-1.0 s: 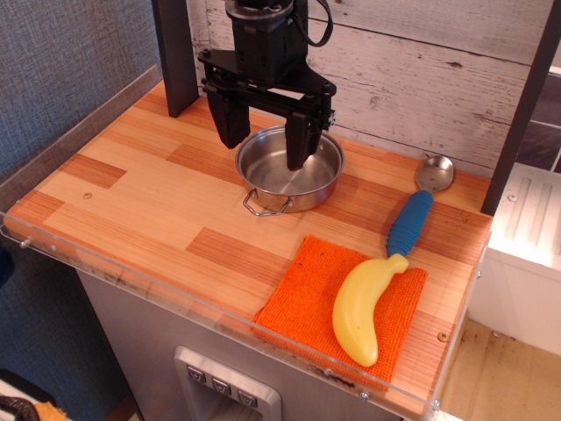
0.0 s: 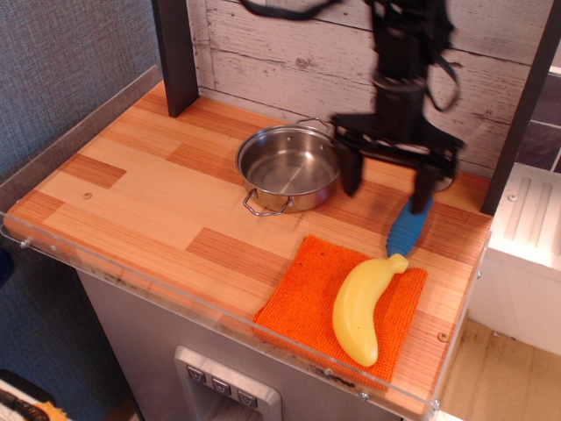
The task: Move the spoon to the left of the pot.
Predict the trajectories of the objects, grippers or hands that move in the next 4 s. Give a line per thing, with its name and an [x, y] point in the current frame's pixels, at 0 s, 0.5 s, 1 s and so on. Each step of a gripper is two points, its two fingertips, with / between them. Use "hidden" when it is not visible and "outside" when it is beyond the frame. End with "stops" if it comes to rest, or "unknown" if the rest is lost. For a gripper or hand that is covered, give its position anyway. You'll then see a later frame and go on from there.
spoon with blue handle: [419, 206] [419, 206] [420, 193] [346, 163] [233, 137] [148, 123] [176, 153] [173, 154] [172, 154]
black robot gripper: [351, 194]/[417, 212] [383, 217]/[433, 233] [396, 207]/[430, 218] [323, 176]/[356, 185] [208, 150]/[238, 159] [123, 135]/[150, 144] [153, 164]/[177, 173] [130, 168]/[175, 179] [94, 118]/[147, 132]

